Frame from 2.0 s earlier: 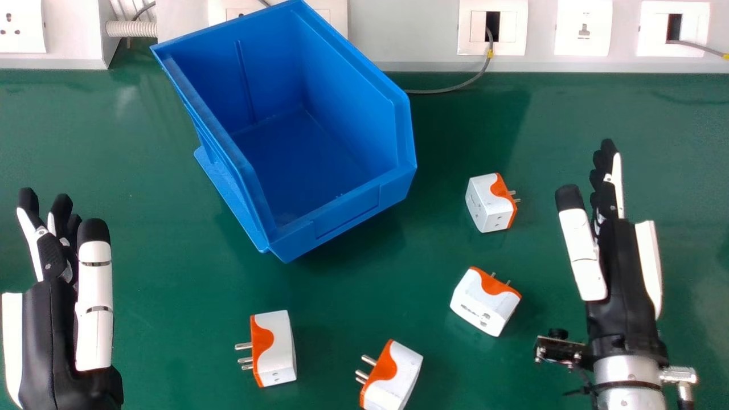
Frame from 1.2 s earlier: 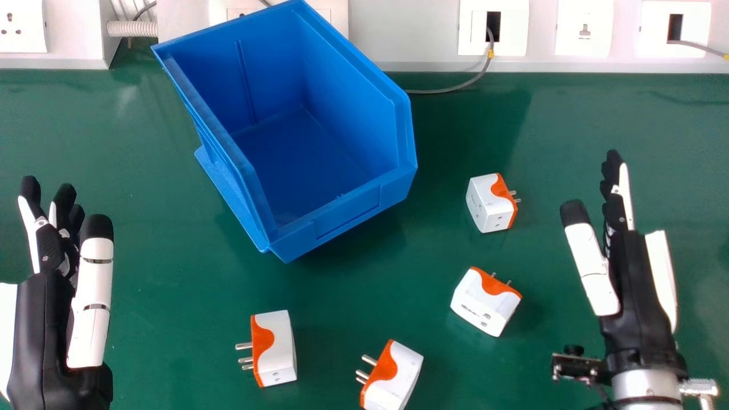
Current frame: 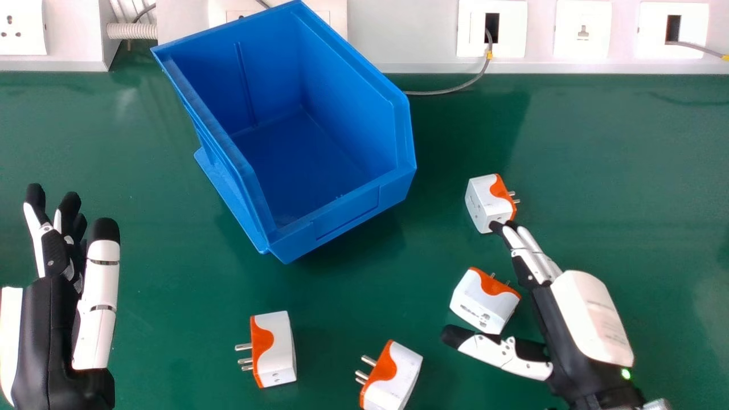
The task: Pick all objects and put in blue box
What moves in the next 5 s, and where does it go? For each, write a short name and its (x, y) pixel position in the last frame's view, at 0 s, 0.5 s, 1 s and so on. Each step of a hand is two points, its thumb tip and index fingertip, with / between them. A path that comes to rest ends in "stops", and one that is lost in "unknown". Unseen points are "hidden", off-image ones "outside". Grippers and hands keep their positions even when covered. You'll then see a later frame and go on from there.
white and orange plug adapter: (485, 301) (485, 301) (486, 301) (487, 303) (488, 305) (494, 303) (501, 300) (508, 299) stops
white and orange plug adapter: (390, 378) (390, 378) (392, 378) (394, 379) (395, 379) (402, 376) (410, 372) (417, 371) (416, 377) stops
white and orange plug adapter: (491, 203) (491, 203) (494, 205) (495, 207) (496, 209) (502, 209) (508, 208) (514, 207) (517, 207) (514, 207) (510, 209)
left robot hand: (106, 223)/(34, 189) (100, 220)/(33, 185) (91, 218)/(26, 180) (87, 214)/(21, 174) (83, 210)/(16, 169) (78, 211)/(10, 170) (73, 213)/(5, 173) (70, 214)/(1, 174) (78, 213)/(6, 171) (81, 212)/(8, 170) (84, 210)/(14, 167)
right robot hand: (445, 334)/(493, 226) (438, 325)/(484, 231) (438, 320)/(482, 231) (442, 330)/(486, 239) (446, 340)/(489, 248) (453, 342)/(492, 249) (462, 342)/(495, 248) (475, 340)/(502, 245) (501, 331)/(526, 239) (505, 328)/(527, 246) (500, 331)/(512, 259)

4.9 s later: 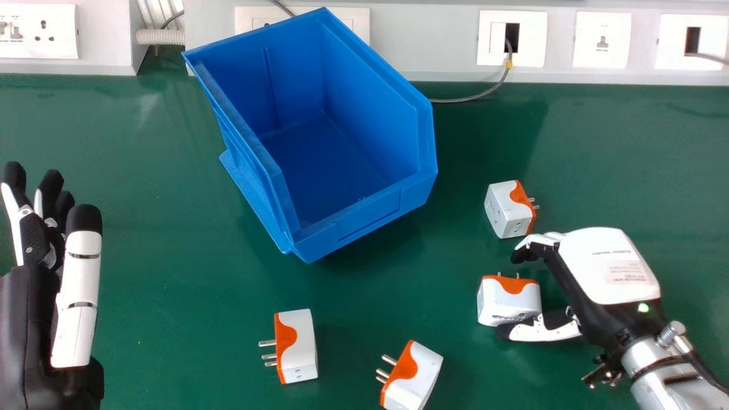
white and orange plug adapter: (508, 301) (508, 299) (508, 297) (518, 297) (540, 303) (517, 320) (496, 316) (484, 313) stops
white and orange plug adapter: (510, 210) (511, 208) (511, 206) (515, 204) (500, 199) stops
left robot hand: (84, 210)/(14, 167) (84, 210)/(13, 168) (83, 211)/(13, 168) (85, 211)/(15, 166) (95, 209)/(24, 164) (101, 210)/(34, 168) (98, 214)/(31, 173) (96, 214)/(30, 173) (96, 211)/(31, 170) stops
right robot hand: (500, 331)/(514, 259) (501, 329)/(507, 262) (502, 326)/(501, 266) (514, 327)/(503, 271) (543, 321)/(529, 259) (511, 298)/(499, 231) (524, 302)/(507, 231) (525, 331)/(504, 230) (507, 373)/(487, 232) (488, 376)/(472, 244) (474, 376)/(463, 254)

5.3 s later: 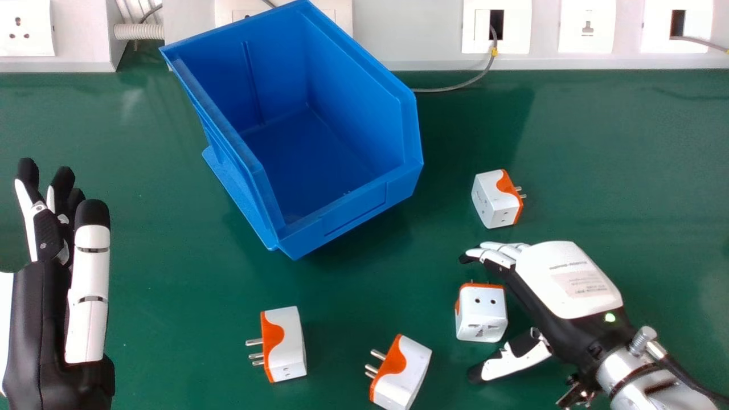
white and orange plug adapter: (481, 311) (481, 307) (484, 304) (487, 301) (485, 303) (482, 306) (465, 279) (424, 209) (372, 148) (311, 93) (297, 92)
left robot hand: (92, 205)/(26, 163) (82, 205)/(17, 163) (87, 207)/(19, 163) (91, 208)/(22, 163) (96, 207)/(23, 161) (101, 206)/(25, 158) (104, 205)/(26, 157) (104, 204)/(26, 157) (105, 206)/(28, 160) stops
right robot hand: (470, 374)/(462, 259) (470, 356)/(460, 280) (477, 348)/(463, 278) (484, 341)/(466, 277) (480, 341)/(461, 280) (476, 342)/(455, 284) (458, 315)/(435, 256) (417, 246)/(394, 183) (367, 186)/(343, 121) (310, 132)/(285, 67) (296, 119)/(269, 47)

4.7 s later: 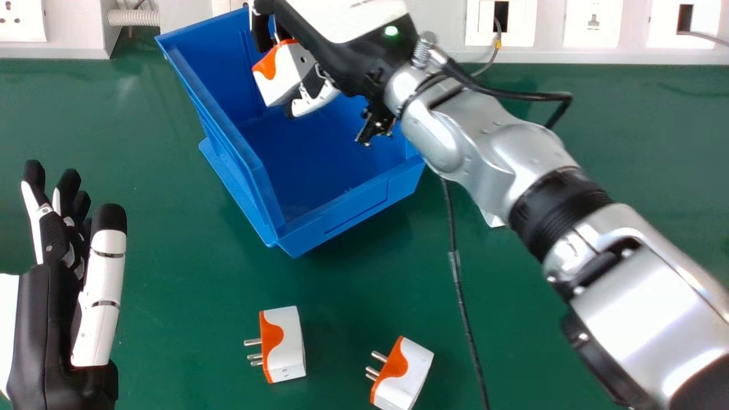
white and orange plug adapter: (287, 71) (304, 107) (321, 143) (313, 145) (299, 139) (285, 132) (287, 134) (288, 136) (287, 136) (284, 138) (279, 140)
white and orange plug adapter: (499, 198) hidden hidden hidden hidden (493, 198) (495, 199) (497, 200) (496, 201) (490, 202) (483, 202)
left robot hand: (109, 210)/(33, 165) (108, 209)/(29, 163) (107, 208)/(25, 161) (112, 208)/(29, 162) (119, 208)/(36, 164) (125, 208)/(43, 165) (127, 213)/(41, 171) (128, 216)/(40, 174) (127, 211)/(39, 167) (124, 202)/(38, 156) (123, 198)/(37, 153)
right robot hand: (287, 110)/(262, 46) (302, 125)/(273, 48) (316, 140)/(284, 51) (346, 187)/(334, 71) (379, 242)/(394, 95) (412, 296)/(453, 120) (416, 359)/(435, 208) (415, 409)/(416, 278) (398, 409)/(398, 290) (387, 409)/(383, 297) (386, 409)/(379, 310)

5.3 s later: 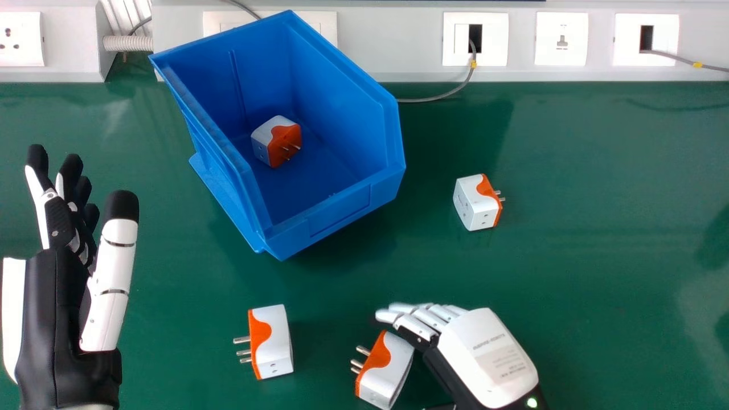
white and orange plug adapter: (384, 370) (386, 371) (394, 373) (416, 340) (415, 259) (356, 160) (304, 109) (275, 91) (287, 108) (295, 112) (302, 124)
right robot hand: (385, 409)/(377, 318) (388, 409)/(379, 336) (396, 409)/(385, 340) (411, 385)/(404, 308) (402, 313)/(403, 226) (345, 215)/(343, 127) (302, 163)/(292, 74) (282, 141)/(265, 52) (297, 158)/(277, 71) (305, 160)/(285, 73) (306, 165)/(302, 60)

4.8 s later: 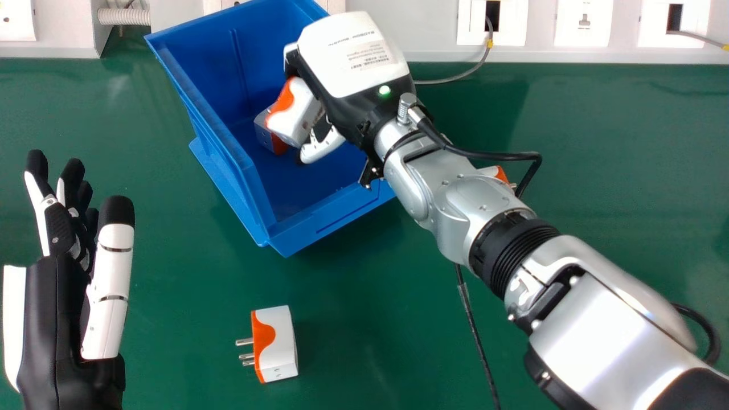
white and orange plug adapter: (294, 112) (314, 143) (334, 174) (335, 180) stops
left robot hand: (117, 202)/(35, 155) (124, 202)/(40, 156) (130, 202)/(45, 157) (133, 206)/(48, 161) (133, 205)/(48, 160) (129, 206)/(44, 159) (125, 206)/(38, 158) (121, 204)/(37, 156) (117, 202)/(36, 155) (114, 200)/(33, 154) (111, 200)/(30, 153)
right robot hand: (302, 158)/(288, 67) (312, 175)/(322, 49) (321, 191)/(357, 31) (415, 227)/(471, 75) (449, 220)/(505, 96) (446, 241)/(488, 142) (442, 245)/(477, 158) (443, 234)/(480, 148) (451, 231)/(490, 146) (461, 232)/(502, 150) (462, 245)/(501, 165)

